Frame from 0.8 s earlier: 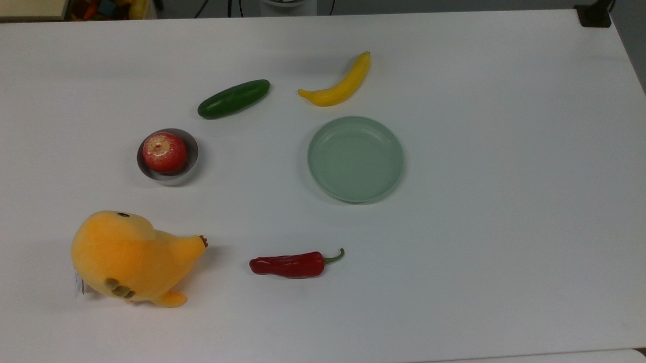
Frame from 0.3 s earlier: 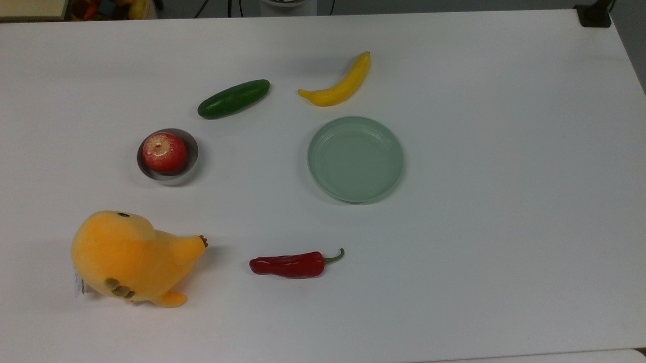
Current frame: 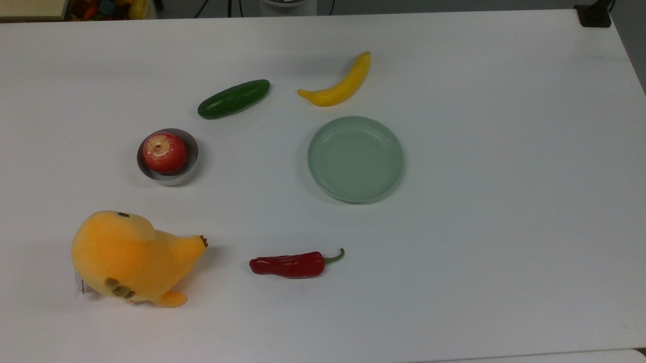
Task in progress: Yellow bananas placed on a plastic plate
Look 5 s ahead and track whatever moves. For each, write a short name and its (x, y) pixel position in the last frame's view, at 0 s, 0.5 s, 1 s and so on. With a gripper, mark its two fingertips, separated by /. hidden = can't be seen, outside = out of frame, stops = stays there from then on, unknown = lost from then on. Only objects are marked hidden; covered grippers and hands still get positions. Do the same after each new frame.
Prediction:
gripper: outside outside outside/(275, 3) (222, 4)/(276, 8) outside/(289, 0) outside (342, 17)/(385, 21) (337, 55)/(377, 63) (331, 77)/(367, 85) (335, 82)/(358, 88) (340, 84)/(353, 87)

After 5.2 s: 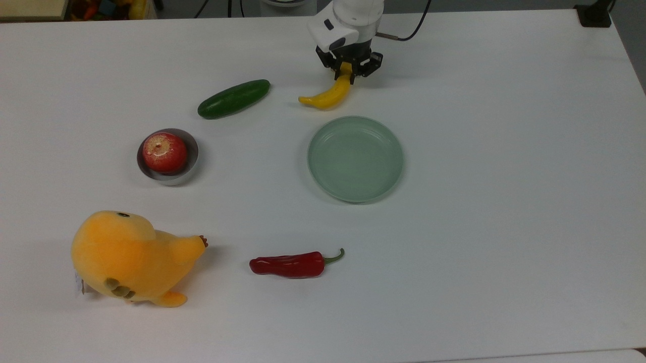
yellow banana: (335, 90) (340, 52) (348, 46) (346, 77) (342, 136) (349, 165) (354, 175) (362, 172) stops
gripper: (338, 78)/(352, 81) (343, 40)/(358, 44) (353, 33)/(369, 37) (349, 64)/(366, 67) (348, 119)/(365, 121) (353, 150)/(370, 152) (357, 160)/(372, 162) (357, 159)/(381, 161) (347, 155)/(391, 160) (308, 122)/(355, 123) (241, 48)/(294, 48)

